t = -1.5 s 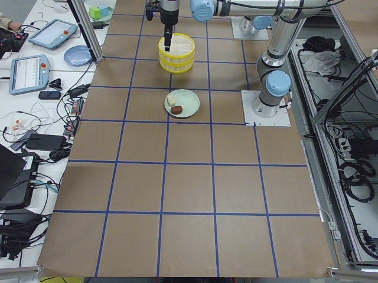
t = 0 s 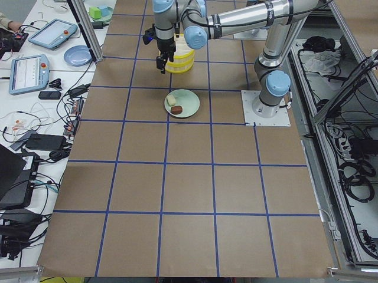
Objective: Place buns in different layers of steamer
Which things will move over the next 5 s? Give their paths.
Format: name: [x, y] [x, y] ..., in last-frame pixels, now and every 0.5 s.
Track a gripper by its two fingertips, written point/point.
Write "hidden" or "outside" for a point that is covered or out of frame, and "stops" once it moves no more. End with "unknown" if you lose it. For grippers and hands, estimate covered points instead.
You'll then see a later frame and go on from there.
yellow steamer layer: [177, 48] [176, 45] [176, 37] [179, 19] [182, 7] [186, 3] [188, 3] [188, 3] [188, 3] [186, 8] [179, 24]
pale cream bun: [171, 100] [171, 100] [171, 100] [171, 100] [169, 97] [164, 83] [165, 59] [169, 56] [175, 56] [178, 56] [178, 56]
left gripper: [163, 73]/[172, 61] [162, 88]/[173, 78] [162, 99]/[174, 91] [167, 101]/[174, 96] [167, 98]/[171, 95] [162, 84]/[166, 81] [165, 60]/[165, 57] [168, 55]/[167, 50] [171, 52]/[170, 46] [171, 56]/[169, 49] [164, 70]/[163, 64]
right gripper: [177, 37]/[177, 34] [176, 34]/[176, 31] [175, 32]/[175, 30] outside outside outside outside outside outside outside [177, 12]/[177, 10]

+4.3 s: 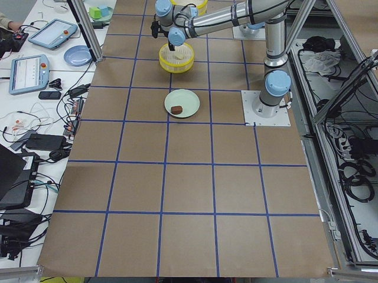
yellow steamer layer: [188, 3] [181, 19] [178, 29] [177, 37] [177, 45] [177, 48] stops
brown bun: [177, 110] [177, 110] [177, 110] [177, 110] [177, 110] [174, 106] [170, 100] [165, 79] [165, 52] [169, 39] hidden
left gripper: [173, 51]/[171, 44] [167, 65]/[165, 58] [167, 79]/[165, 72] [170, 93]/[169, 86] [174, 107]/[172, 99] [174, 110]/[172, 102] [169, 103]/[169, 98] [165, 82]/[165, 77] [164, 54]/[167, 50] [168, 41]/[174, 37] [171, 42]/[180, 37]
right gripper: outside [177, 12]/[177, 10] [176, 17]/[176, 15] [176, 26]/[176, 22] [176, 35]/[176, 30] outside outside outside outside outside outside

